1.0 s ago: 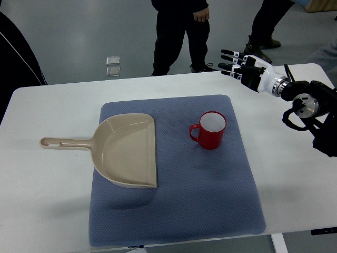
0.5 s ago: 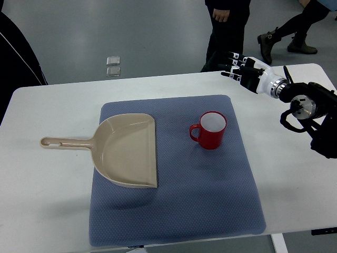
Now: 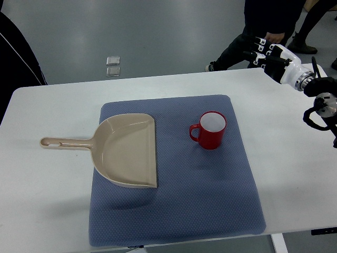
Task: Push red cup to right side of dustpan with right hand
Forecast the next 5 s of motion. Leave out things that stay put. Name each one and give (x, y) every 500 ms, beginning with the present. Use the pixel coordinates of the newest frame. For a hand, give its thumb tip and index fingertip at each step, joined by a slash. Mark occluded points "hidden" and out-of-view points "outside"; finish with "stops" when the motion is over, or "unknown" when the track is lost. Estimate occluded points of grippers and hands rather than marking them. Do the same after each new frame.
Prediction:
red cup: (211, 130) (211, 130) (211, 130) (211, 130) (211, 130) (209, 131) (206, 134) (201, 136) (192, 142) (183, 146) (174, 150)
right robot hand: (244, 54)/(248, 38) (271, 73)/(271, 51) (251, 106)/(246, 77) (236, 123)/(230, 96) (223, 134)/(216, 107) (212, 140)/(205, 112) (202, 143)/(197, 115) (193, 147)/(188, 118) (183, 154)/(178, 124) (173, 157)/(167, 127) (168, 156)/(162, 125)

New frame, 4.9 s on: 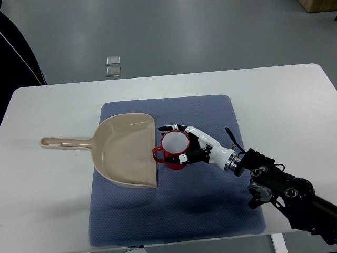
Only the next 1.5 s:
right robot hand: (165, 160)/(158, 129) (182, 141)/(177, 112) (199, 122)/(195, 96) (210, 111)/(206, 86)

